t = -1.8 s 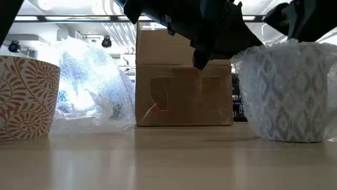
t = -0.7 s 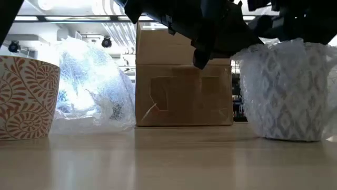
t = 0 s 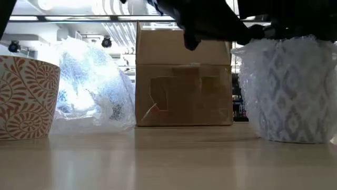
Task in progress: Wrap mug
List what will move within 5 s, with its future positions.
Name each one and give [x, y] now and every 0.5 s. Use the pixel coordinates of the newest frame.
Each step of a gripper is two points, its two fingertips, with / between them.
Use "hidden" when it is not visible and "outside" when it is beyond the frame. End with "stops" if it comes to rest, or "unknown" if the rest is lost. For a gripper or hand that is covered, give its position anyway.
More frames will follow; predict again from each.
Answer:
bubble-wrapped grey patterned mug: [291, 90] [291, 90] [295, 88] [299, 87] [304, 86] [311, 88] [313, 88] stops
left gripper: [251, 36]/[246, 42] [224, 71]/[219, 77] [231, 64]/[225, 70] [237, 56]/[232, 63] [242, 53]/[237, 60] [241, 60]/[236, 67] [252, 51]/[247, 58] [277, 43]/[271, 50] [285, 45]/[279, 52] [285, 46]/[280, 53] [287, 46]/[282, 53]
right gripper: [279, 59]/[291, 61] [278, 57]/[289, 59] [274, 58]/[284, 60] [269, 59]/[280, 61] [269, 58]/[279, 61] [281, 57]/[290, 59] [288, 60]/[298, 62] [292, 60]/[302, 62] [295, 59]/[305, 61] [295, 58]/[305, 60] [293, 53]/[302, 55]

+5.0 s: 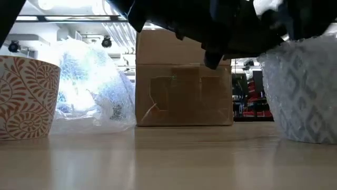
left gripper: [287, 46]/[282, 53] [287, 46]/[282, 53] [290, 46]/[284, 53] [290, 46]/[285, 53] [290, 46]/[285, 53] [290, 46]/[285, 53] [290, 46]/[285, 53] [275, 33]/[270, 40] [221, 11]/[217, 18] [191, 37]/[187, 43] [188, 62]/[184, 69]
right gripper: [293, 53]/[302, 55] [297, 58]/[306, 60] [304, 62]/[314, 64] [302, 59]/[312, 62] [299, 57]/[309, 59] [305, 40]/[314, 42] [312, 30]/[325, 30] [307, 54]/[324, 50] outside outside [189, 46]/[197, 49]

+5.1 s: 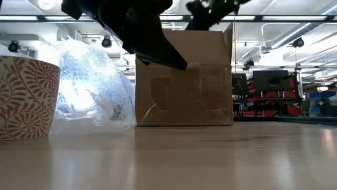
clear bubble wrap sheet: [88, 91] [88, 91] [88, 91] [88, 91] [88, 91] [88, 91] [88, 93] [97, 90] [118, 75] [143, 66] [175, 66]
left gripper: [187, 64]/[184, 70] [187, 65]/[184, 71] [187, 65]/[183, 71] [186, 62]/[183, 69] [160, 45]/[157, 50] [116, 20]/[113, 24] [97, 31]/[94, 34] [101, 50]/[95, 52] [133, 36]/[126, 39] [151, 29]/[143, 32] [148, 33]/[141, 36]
right gripper: [189, 46]/[197, 49] [185, 71]/[194, 74] [182, 50]/[194, 53] [193, 22]/[209, 26] [221, 2]/[241, 8] [234, 29]/[249, 35] [231, 73]/[236, 77] [231, 71]/[239, 75] [239, 42]/[251, 45] [248, 24]/[262, 27] [261, 21]/[273, 26]

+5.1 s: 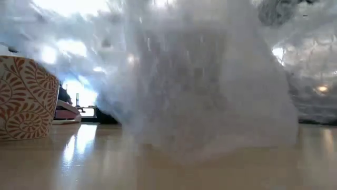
clear bubble wrap sheet: [182, 66] [175, 81] [192, 79] [245, 66] [258, 66] [261, 70] [266, 82] [258, 92] [262, 92] [272, 88] [285, 87]
left gripper: [147, 34]/[140, 37] [136, 47]/[129, 50] [126, 58]/[119, 61] [146, 45]/[140, 49] [184, 45]/[179, 50] [210, 30]/[206, 36] [219, 23]/[205, 42] [129, 69]/[125, 74] [151, 114]/[147, 118] [179, 123]/[175, 129] [210, 103]/[205, 109]
right gripper: [263, 20]/[275, 25] [273, 57]/[288, 66] [272, 49]/[278, 71] [284, 82]/[292, 90] [308, 69]/[316, 74] [311, 77]/[319, 82] [313, 90]/[321, 94] [313, 98]/[321, 100] [313, 95]/[321, 98] [313, 89]/[321, 92] [313, 84]/[321, 88]

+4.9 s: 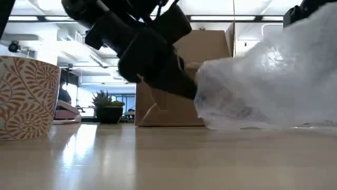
clear bubble wrap sheet: [284, 84] [290, 95] [285, 95] [263, 69] [256, 63] [188, 78] [184, 85] [200, 89] [201, 99] [200, 108] [200, 110]
left gripper: [209, 98]/[204, 103] [215, 122]/[210, 129] [218, 117]/[212, 122] [204, 37]/[196, 43] [195, 20]/[188, 27] [164, 32]/[157, 36] [157, 30]/[151, 33] [157, 25]/[154, 28] [141, 47]/[137, 50] [130, 61]/[124, 64] [153, 16]/[149, 20]
right gripper: [313, 84]/[321, 88] [313, 84]/[321, 88] [314, 90]/[322, 93] [309, 99]/[317, 101] [293, 115]/[302, 118] [309, 125]/[318, 126] [313, 126]/[322, 127] [313, 126]/[322, 127] [313, 125]/[322, 126] [305, 118]/[314, 119] [271, 84]/[278, 87]

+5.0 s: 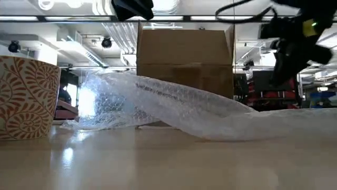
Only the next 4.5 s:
clear bubble wrap sheet: [200, 110] [200, 111] [200, 112] [200, 113] [200, 113] [210, 108] [221, 102] [223, 84] [221, 94] [219, 92]
left gripper: [153, 16]/[149, 20] [151, 23]/[146, 27] [153, 25]/[148, 30] [156, 24]/[151, 29] [158, 23]/[154, 28] [159, 23]/[155, 28] [160, 22]/[156, 27] [147, 53]/[141, 56] [131, 95]/[125, 98] [143, 92]/[136, 95]
right gripper: [271, 84]/[278, 87] [266, 122]/[282, 123] [270, 125]/[283, 125] [268, 125]/[279, 125] [266, 125]/[274, 126] [272, 91]/[282, 95] [280, 49]/[293, 57] outside outside outside

